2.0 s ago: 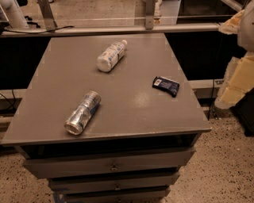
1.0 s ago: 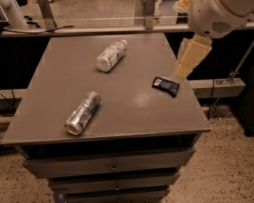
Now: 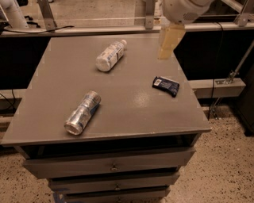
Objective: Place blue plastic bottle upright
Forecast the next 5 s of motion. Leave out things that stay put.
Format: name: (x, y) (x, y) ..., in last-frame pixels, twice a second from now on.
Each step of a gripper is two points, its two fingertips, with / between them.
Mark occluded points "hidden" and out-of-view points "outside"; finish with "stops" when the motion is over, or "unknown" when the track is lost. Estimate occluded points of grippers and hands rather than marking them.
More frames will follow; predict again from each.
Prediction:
robot gripper with yellow fingers: (163, 58)/(153, 0) (153, 41)/(139, 0) (150, 37)/(130, 2) (150, 39)/(124, 5) (150, 40)/(117, 8) (144, 46)/(113, 16) (141, 52)/(108, 23) (140, 54)/(107, 30) (139, 56)/(106, 35) (135, 58)/(107, 39) (127, 59)/(111, 47)

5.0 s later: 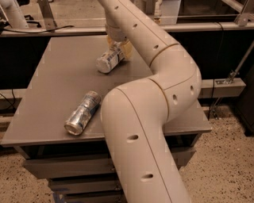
clear plastic bottle with blue and white label: (112, 57) (105, 53) (101, 47) (100, 41) (98, 34) (110, 33) (123, 39) (122, 40) (115, 42) (113, 34) (110, 27)
robot gripper with yellow fingers: (127, 59)/(111, 47) (119, 54)/(105, 43) (116, 48)/(101, 37) (114, 42)/(99, 31) (112, 35)/(96, 25) (121, 31)/(102, 25) (132, 36)/(112, 31) (131, 37)/(111, 31) (123, 36)/(104, 32) (117, 24)/(102, 22) (111, 11)/(100, 13)

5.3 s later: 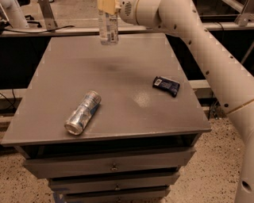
clear plastic bottle with blue and white label: (108, 21) (110, 23) (113, 26) (115, 29) (117, 33) (120, 35) (122, 37) (124, 38) (124, 40) (124, 41) (124, 42)
robot gripper with yellow fingers: (107, 3)/(99, 6) (109, 6)/(100, 12) (112, 10)/(102, 18) (114, 14)/(105, 24) (118, 20)/(109, 30) (123, 24)/(112, 34) (125, 25)/(115, 34) (127, 27)/(117, 36) (128, 29)/(117, 38) (127, 30)/(117, 40) (134, 26)/(119, 41)

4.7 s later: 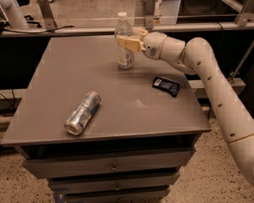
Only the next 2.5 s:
robot gripper with yellow fingers: (127, 31)/(117, 40) (138, 24)/(120, 41) (148, 17)/(123, 41) (159, 10)/(129, 39) (172, 4)/(141, 32) (181, 0)/(148, 27)

